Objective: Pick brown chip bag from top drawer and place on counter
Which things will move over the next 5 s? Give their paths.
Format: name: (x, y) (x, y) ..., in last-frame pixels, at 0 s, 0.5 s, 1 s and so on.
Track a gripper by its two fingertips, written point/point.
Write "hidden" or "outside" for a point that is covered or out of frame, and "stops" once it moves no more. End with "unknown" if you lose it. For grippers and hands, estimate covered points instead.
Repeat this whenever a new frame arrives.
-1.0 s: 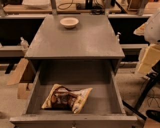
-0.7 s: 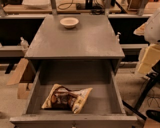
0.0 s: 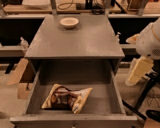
brown chip bag: (67, 98) (67, 98) (67, 98) (67, 98) (67, 98) (67, 99) (66, 99) (64, 99) (63, 98) (65, 97) (72, 85)
robot gripper: (129, 84)/(126, 41) (114, 88)/(115, 49) (108, 89)/(111, 51) (99, 94)/(101, 58) (83, 103)/(87, 71) (70, 110)/(76, 82) (63, 110)/(70, 88) (62, 108)/(67, 94) (62, 106)/(64, 100) (64, 101)/(66, 96) (71, 87)/(73, 82)

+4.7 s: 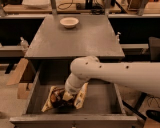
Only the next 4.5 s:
brown chip bag: (66, 97) (75, 79) (85, 61) (91, 41) (92, 19) (91, 4) (89, 13) (88, 21) (87, 29) (87, 38)
robot gripper: (65, 100)/(67, 95) (74, 81)/(77, 76) (84, 62)/(86, 57) (91, 42)/(93, 38) (93, 19)/(94, 16) (92, 4)/(94, 1) (89, 13)/(91, 10) (86, 22)/(88, 19) (85, 24)/(89, 16) (83, 25)/(90, 13)

